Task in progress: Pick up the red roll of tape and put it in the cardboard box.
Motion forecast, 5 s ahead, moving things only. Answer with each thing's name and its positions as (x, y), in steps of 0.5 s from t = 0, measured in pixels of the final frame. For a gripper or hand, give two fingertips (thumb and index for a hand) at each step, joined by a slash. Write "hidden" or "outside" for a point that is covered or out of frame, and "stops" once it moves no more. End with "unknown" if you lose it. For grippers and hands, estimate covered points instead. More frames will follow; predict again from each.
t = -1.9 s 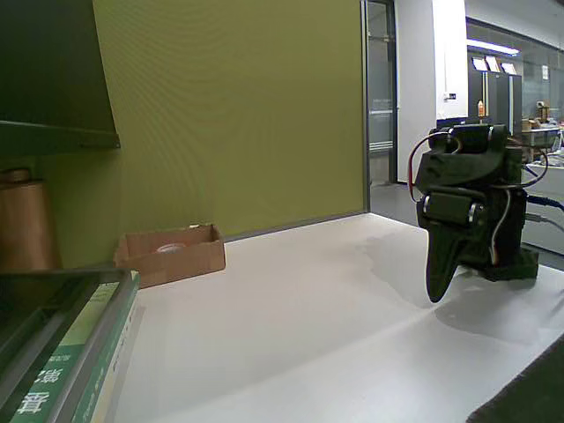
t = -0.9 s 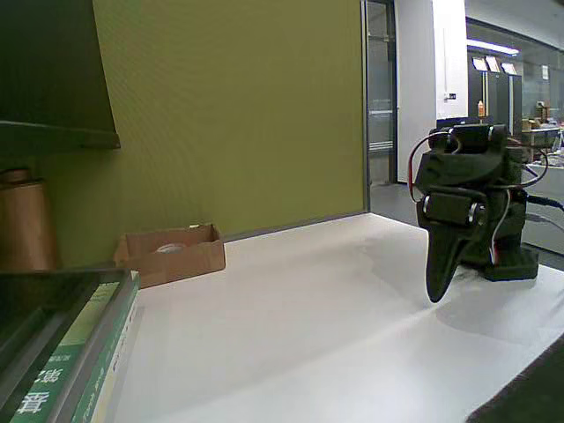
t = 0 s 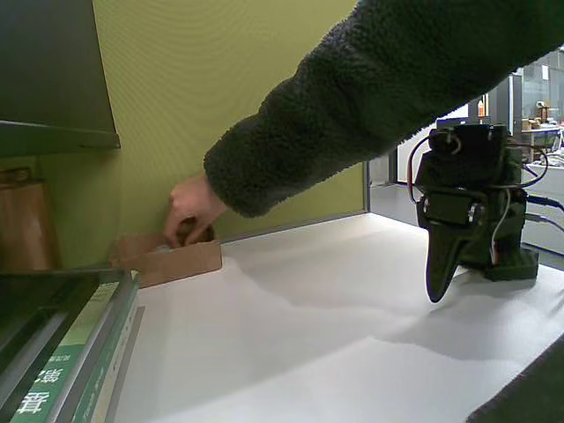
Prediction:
red tape roll: (171, 255) (263, 248) (304, 245) stops
black robot gripper: (434, 300)/(437, 300) (434, 300)/(437, 300) (434, 300)/(437, 300) (434, 300)/(437, 300) (434, 300)/(437, 300) (437, 303)/(441, 301) (438, 303)/(441, 301) (382, 269)/(390, 271) (321, 231)/(334, 237) (259, 194)/(278, 204) (261, 205)/(282, 211)
human hand: (187, 244)/(176, 249) (269, 207)/(257, 211) outside outside outside outside outside outside outside outside outside

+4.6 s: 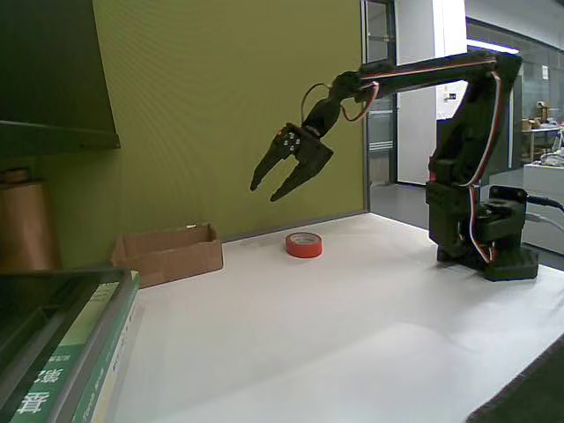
red tape roll: (304, 245) (304, 245) (304, 245) (304, 245) (304, 245) (304, 245) (304, 245) (305, 246) (306, 246) (315, 249) (321, 252)
black robot gripper: (252, 189)/(271, 200) (262, 207)/(283, 213) (281, 216)/(302, 217) (299, 226)/(322, 223) (310, 235)/(335, 229) (303, 240)/(328, 234) (305, 243)/(329, 236) (308, 244)/(331, 239) (307, 244)/(329, 240) (317, 247)/(337, 245) (330, 248)/(341, 247)

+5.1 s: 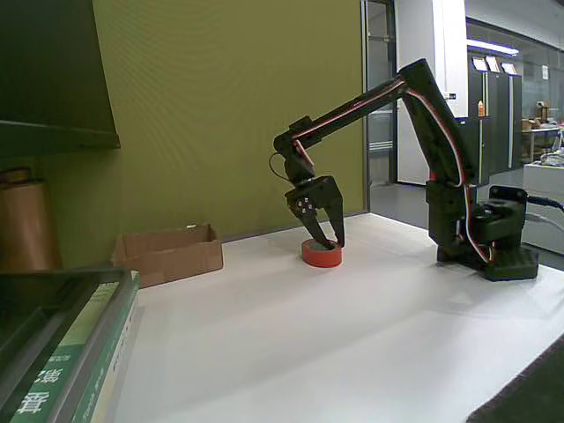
red tape roll: (322, 253) (322, 254) (314, 252) (302, 251) (275, 236) (241, 211) (205, 193) (172, 189) (161, 208) (159, 220) (161, 229)
black robot gripper: (332, 249)/(342, 247) (334, 249)/(342, 246) (324, 245)/(332, 243) (313, 244)/(320, 242) (287, 230)/(295, 230) (253, 208)/(261, 209) (218, 193)/(226, 195) (188, 192)/(194, 196) (176, 210)/(183, 213) (173, 221)/(180, 223) (175, 230)/(182, 232)

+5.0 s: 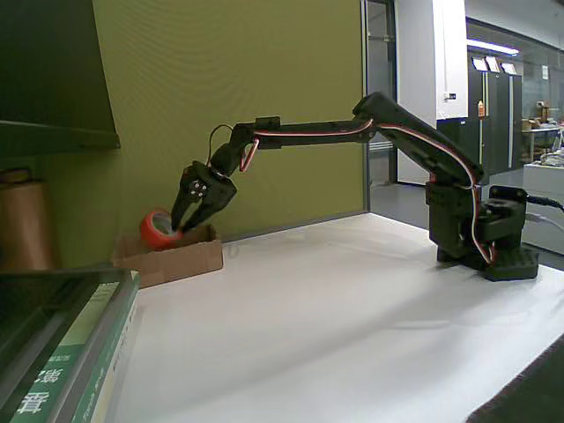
red tape roll: (161, 229) (163, 257) stops
black robot gripper: (175, 230)/(182, 232) (163, 220)/(179, 226) (176, 198)/(180, 203) (198, 152)/(201, 157) (266, 183)/(269, 186) (333, 214)/(337, 216) (379, 243)/(383, 244) (403, 271)/(406, 271) (424, 297)/(427, 296) stops

